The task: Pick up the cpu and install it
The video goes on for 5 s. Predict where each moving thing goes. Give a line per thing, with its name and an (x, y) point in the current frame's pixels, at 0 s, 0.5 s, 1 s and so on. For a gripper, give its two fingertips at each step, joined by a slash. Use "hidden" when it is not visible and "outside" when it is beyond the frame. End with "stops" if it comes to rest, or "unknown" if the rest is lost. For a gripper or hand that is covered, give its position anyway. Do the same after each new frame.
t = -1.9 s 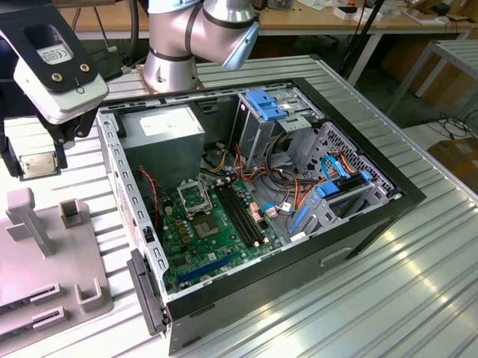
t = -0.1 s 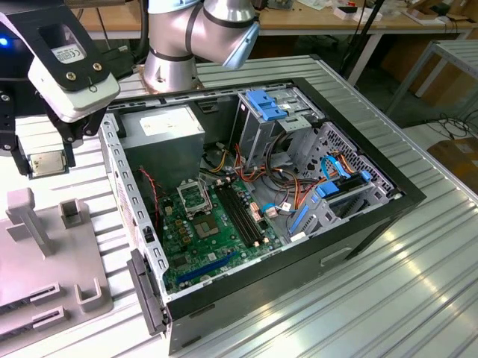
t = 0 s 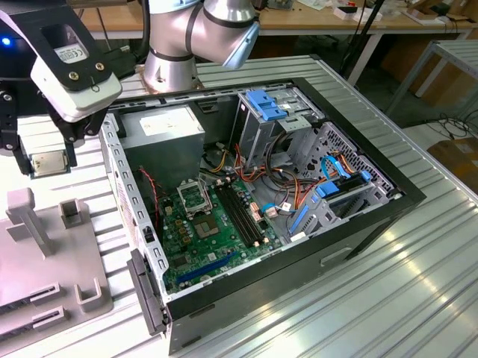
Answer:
silver square CPU chip: (49, 163) (53, 163) (60, 161) (67, 160) (76, 159) (84, 157) (92, 155) (101, 154) (110, 152) (117, 151) (124, 150)
gripper: (69, 160)/(30, 166) (73, 160)/(34, 166) (77, 159)/(38, 165) (85, 157)/(48, 163) (94, 156)/(57, 161) (102, 154)/(66, 160) (110, 153)/(75, 158) (118, 151)/(83, 157) (127, 150)/(94, 155) (133, 149)/(100, 154) (140, 148)/(108, 152)

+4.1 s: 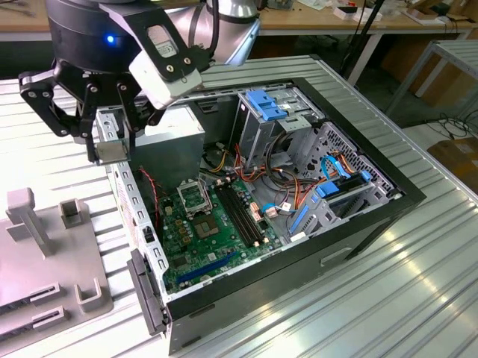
silver square CPU chip: (111, 152) (118, 151) (125, 150) (132, 148) (139, 147) (145, 146) (151, 145) (157, 144) (168, 142) (175, 141) (184, 140)
gripper: (128, 150)/(95, 155) (134, 149)/(101, 153) (142, 147)/(110, 152) (148, 146)/(117, 151) (154, 145)/(123, 150) (159, 144)/(128, 149) (163, 144)/(133, 148) (171, 142)/(142, 147) (180, 141)/(152, 145) (188, 139)/(160, 143) (195, 138)/(168, 142)

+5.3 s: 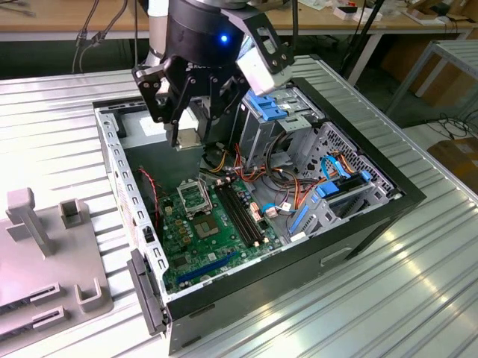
silver square CPU chip: (189, 139) (191, 138) (194, 138) (196, 138) (197, 139) (198, 139) (199, 140) (200, 140) stops
gripper: (199, 138)/(173, 141) (205, 137)/(179, 141) (208, 136)/(182, 140) (208, 136)/(182, 140) (209, 136)/(183, 140) (210, 137)/(185, 141) (210, 138)/(185, 142) (210, 139)/(185, 142) stops

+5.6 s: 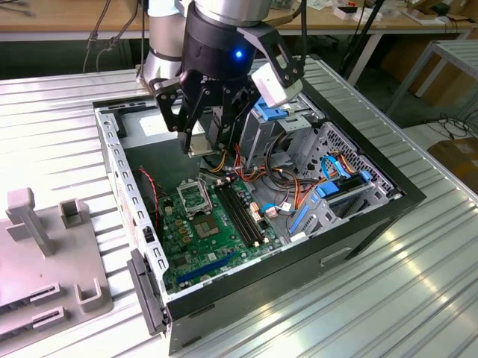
silver square CPU chip: (200, 146) (201, 148) (201, 150) (202, 152) (202, 155) (202, 157) (202, 158) stops
gripper: (211, 144)/(186, 148) (211, 146)/(186, 150) (211, 149)/(186, 153) (212, 152)/(187, 156) (212, 153)/(188, 157) (212, 155)/(188, 160) (212, 157)/(188, 162) (212, 158)/(188, 163) stops

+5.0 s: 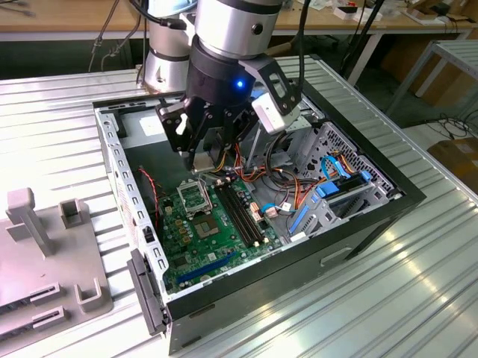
silver square CPU chip: (203, 162) (204, 163) (204, 164) (204, 165) (204, 168) (205, 172) (207, 175) (211, 180) (213, 184) (214, 188) (214, 190)
gripper: (213, 161)/(189, 165) (213, 162)/(190, 166) (213, 162)/(190, 167) (213, 163)/(190, 168) (213, 167)/(190, 171) (214, 171)/(191, 175) (216, 174)/(194, 179) (221, 177)/(199, 182) (221, 183)/(200, 189) (223, 187)/(202, 193) (223, 189)/(202, 195)

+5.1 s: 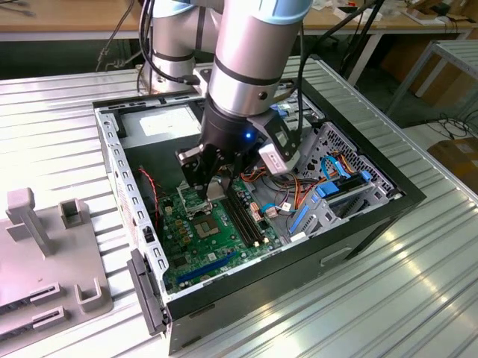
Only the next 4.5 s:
silver square CPU chip: (214, 191) (213, 194) (212, 198) (212, 204) (212, 209) (211, 214) (210, 218) (209, 221) stops
gripper: (223, 189)/(202, 195) (221, 192)/(201, 199) (220, 197)/(201, 204) (220, 202)/(200, 208) (220, 208)/(201, 214) (219, 212)/(199, 218) (217, 216)/(198, 223) (217, 219)/(198, 225) stops

